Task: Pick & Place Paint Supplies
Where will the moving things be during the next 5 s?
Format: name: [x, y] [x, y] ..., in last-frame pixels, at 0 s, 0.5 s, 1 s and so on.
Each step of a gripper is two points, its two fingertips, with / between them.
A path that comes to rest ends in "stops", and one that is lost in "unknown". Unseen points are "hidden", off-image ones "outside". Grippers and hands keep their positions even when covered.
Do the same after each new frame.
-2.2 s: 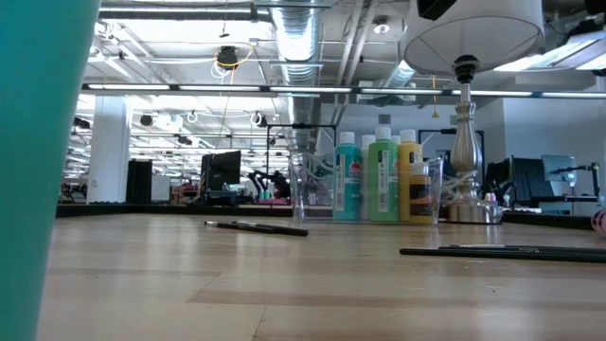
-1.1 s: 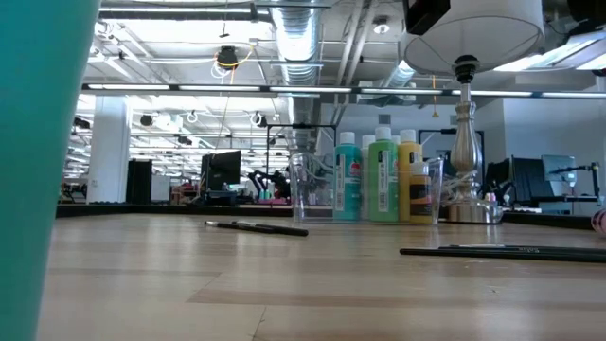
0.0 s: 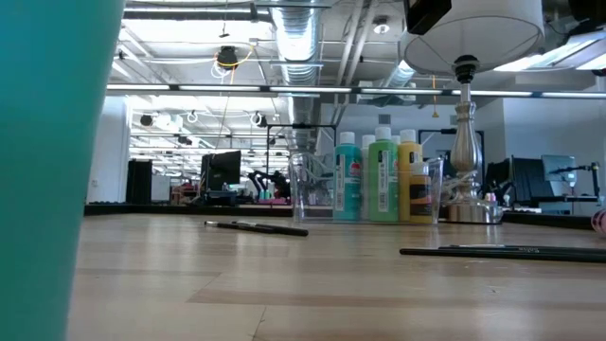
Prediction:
teal cup: [21, 166] [42, 166] [56, 166] [76, 163] [112, 160] [158, 155] [202, 149] [247, 143] [274, 138] stops
robot's left gripper: outside outside outside outside outside [119, 18]/outside [169, 42]/outside [197, 50]/[209, 12] [223, 64]/[242, 41] outside outside

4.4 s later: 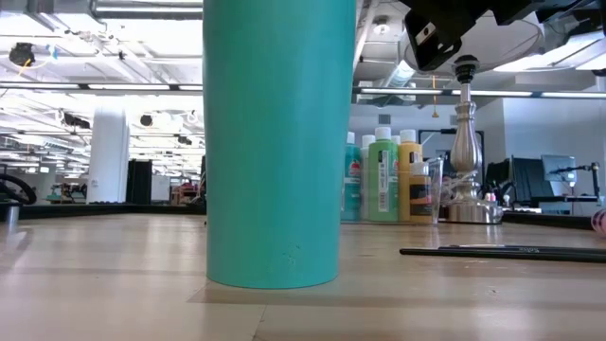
robot's left gripper: outside outside [171, 46]/[175, 35] [168, 105]/[178, 104] [167, 126]/[178, 124] [158, 146]/[167, 146] stops
robot's right gripper: outside outside [327, 18]/[328, 36] [313, 84]/[318, 92] [268, 114]/[276, 120] [260, 144]/[270, 147] [249, 148]/[260, 152] [249, 175]/[260, 178] [254, 185]/[265, 188] [255, 182]/[266, 184] [239, 191]/[250, 192]

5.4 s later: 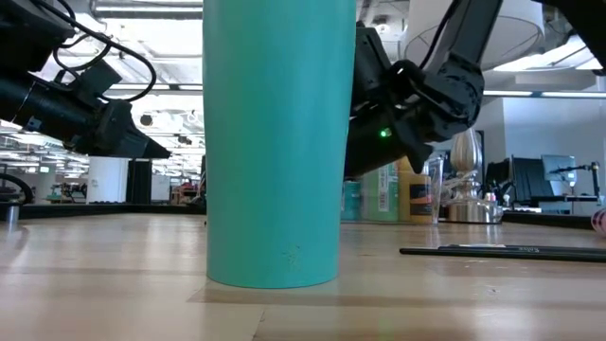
robot's right gripper: [241, 198]/[252, 199] [246, 209]/[257, 209] [244, 207]/[255, 207] [238, 213]/[250, 213] [241, 214]/[252, 214] [246, 218]/[257, 218] [249, 223]/[260, 222] [250, 224]/[261, 224] [256, 225]/[257, 225] stops

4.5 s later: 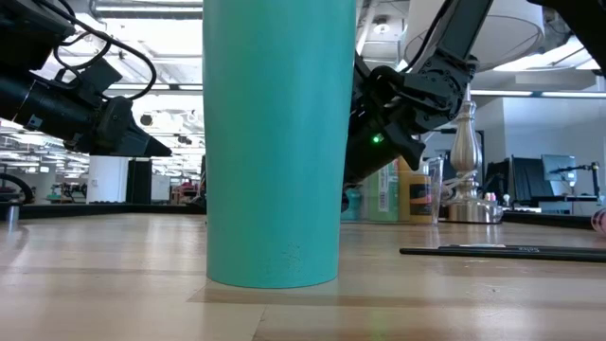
robot's left gripper: [157, 147]/[167, 146] [157, 147]/[167, 146] [157, 147]/[167, 146] [157, 147]/[167, 147] [157, 149]/[166, 148] [158, 156]/[166, 154] [157, 167]/[162, 163] [142, 188]/[144, 184] [118, 209]/[115, 205] [116, 205]/[112, 199] [112, 192]/[105, 181]
robot's right gripper: [256, 225]/[258, 225] [254, 221]/[255, 221] [237, 200]/[238, 200] [240, 137]/[240, 137] [229, 91]/[230, 92] [225, 4]/[226, 5] outside outside outside outside outside

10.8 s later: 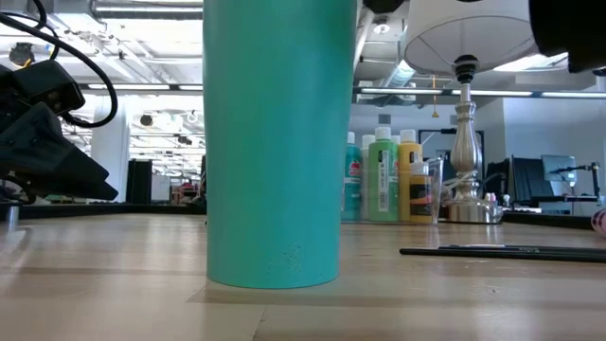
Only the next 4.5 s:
teal cup: [276, 138] [276, 138] [276, 138] [276, 138] [276, 138] [276, 138] [276, 138] [276, 138] [263, 137] [254, 135]
robot's left gripper: [114, 183]/[106, 170] [114, 182]/[106, 169] [111, 173]/[101, 153] [123, 119]/[109, 84] [112, 110]/[91, 70] [76, 102]/[41, 54] [94, 103]/[66, 61] [103, 102]/[78, 61] [107, 103]/[83, 63] [111, 104]/[88, 66]

